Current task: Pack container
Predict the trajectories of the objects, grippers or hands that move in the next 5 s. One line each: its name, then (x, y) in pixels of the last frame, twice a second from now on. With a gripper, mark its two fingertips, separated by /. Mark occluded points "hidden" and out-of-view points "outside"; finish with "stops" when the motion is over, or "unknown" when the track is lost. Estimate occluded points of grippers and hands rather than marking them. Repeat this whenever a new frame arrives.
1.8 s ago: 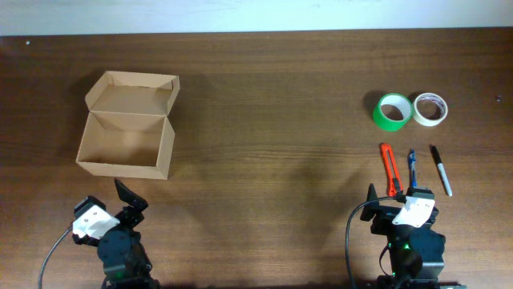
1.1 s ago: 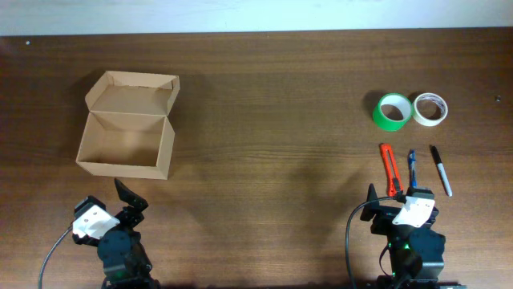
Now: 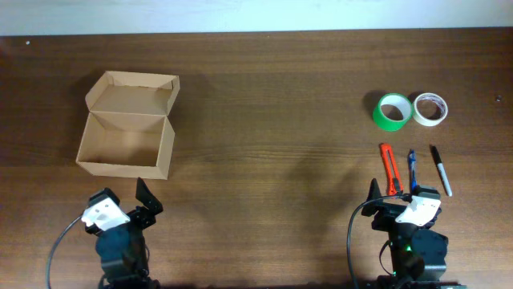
open cardboard box: (129, 125) (129, 125) (129, 125) (129, 125) (129, 125) (134, 117) (147, 95) (160, 73) (207, 80) (264, 104) (267, 117)
robot's left gripper: (104, 201)/(140, 180) (72, 145)/(118, 126) (74, 107)/(120, 92) (96, 114)/(138, 106) (144, 128)/(177, 128) (151, 139)/(174, 138) (166, 143)/(167, 143) (177, 97)/(177, 97) (271, 98)/(271, 98) (307, 127)/(307, 127) (307, 137)/(307, 137)
robot's right gripper: (374, 180)/(415, 187) (385, 149)/(431, 155) (453, 86)/(503, 101) (501, 114)/outside (497, 117)/outside stops

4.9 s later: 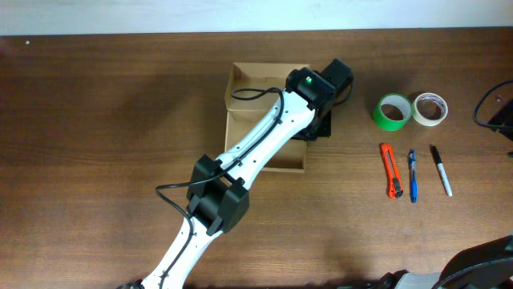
green tape roll: (392, 112) (392, 112) (392, 112) (392, 112) (392, 112) (392, 112) (392, 112) (392, 113) (393, 116) (391, 120) (366, 109)
robot's left gripper: (307, 135)/(307, 135) (304, 134)/(307, 134) (299, 123)/(310, 124) (245, 66)/(265, 66) (93, 45)/(123, 37) (38, 60)/(85, 41) stops
robot's right gripper: (497, 117)/outside (497, 117)/outside (497, 117)/outside (497, 117)/outside (495, 116)/outside (440, 95)/(469, 115) (402, 92)/(427, 109) (400, 117)/(421, 130) (399, 122)/(414, 132) (406, 128)/(406, 129) (398, 108)/(398, 108)

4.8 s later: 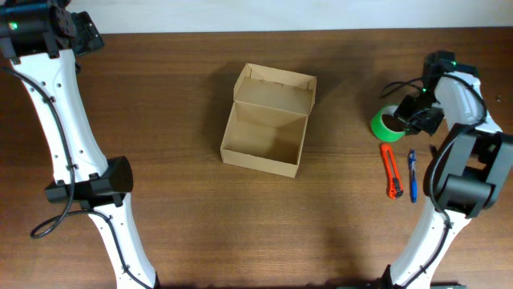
green tape roll: (390, 124) (331, 86) (272, 83) (256, 116) (242, 132) (245, 132) (248, 132) (247, 131) stops
robot's right gripper: (403, 130)/(403, 130) (369, 51)/(369, 51) (286, 74)/(286, 74) (266, 107)/(267, 107) (254, 121)/(254, 121) (256, 130)/(257, 130) (259, 124)/(259, 124) (255, 126)/(263, 120) (259, 123)/(267, 117) (343, 60)/(358, 54) (454, 94)/(467, 99)

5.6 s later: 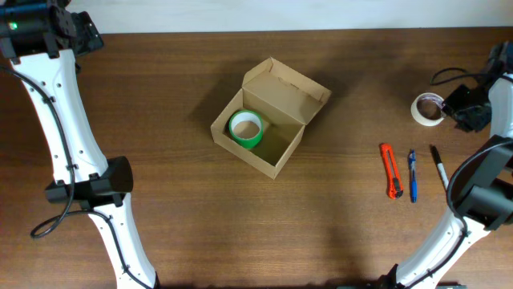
white masking tape roll: (430, 109) (430, 109) (430, 109) (428, 112) (422, 102) (355, 43) (259, 91) (253, 112) (251, 118) stops
robot's right gripper: (445, 117)/(455, 125) (438, 120)/(448, 130) (439, 114)/(448, 125) (435, 126)/(436, 126) (434, 111)/(434, 111) (370, 41)/(370, 41) (272, 82)/(272, 82) (265, 104)/(265, 104) (262, 111)/(263, 110) (254, 117)/(267, 110) (263, 117)/(276, 108)

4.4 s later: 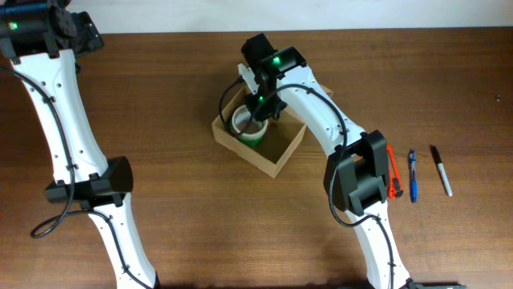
orange utility knife: (391, 171) (391, 171) (391, 171) (391, 171) (391, 171) (391, 171) (392, 171) (398, 152) (406, 129) (332, 110) (271, 98)
robot's right gripper: (256, 116)/(266, 110) (259, 121)/(272, 113) (339, 65)/(360, 57) (387, 154)/(411, 153) (382, 166)/(404, 164) (381, 169)/(404, 166) (388, 171)/(394, 171) (389, 171)/(393, 171) (403, 128)/(407, 128) (366, 63)/(369, 62) (264, 103)/(266, 101)

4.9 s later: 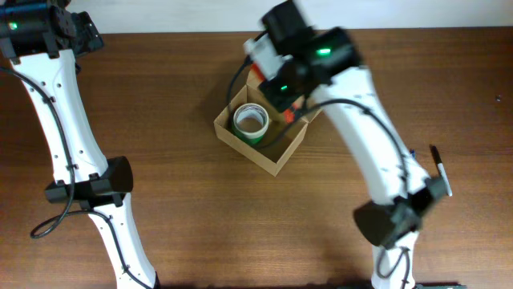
white masking tape roll: (251, 120) (251, 120) (251, 120) hidden hidden hidden (260, 126) stops
orange utility knife: (273, 94) (260, 114) (250, 132) (252, 141) stops
robot's right gripper: (276, 92)/(278, 90) (252, 122)/(253, 120) (251, 132)/(252, 130) (252, 142)/(254, 140) (251, 146)/(256, 139) (251, 147)/(261, 134) (254, 133)/(265, 120) (391, 62)/(416, 55) (431, 151)/(454, 155) (410, 167)/(431, 170) (407, 176)/(430, 178)

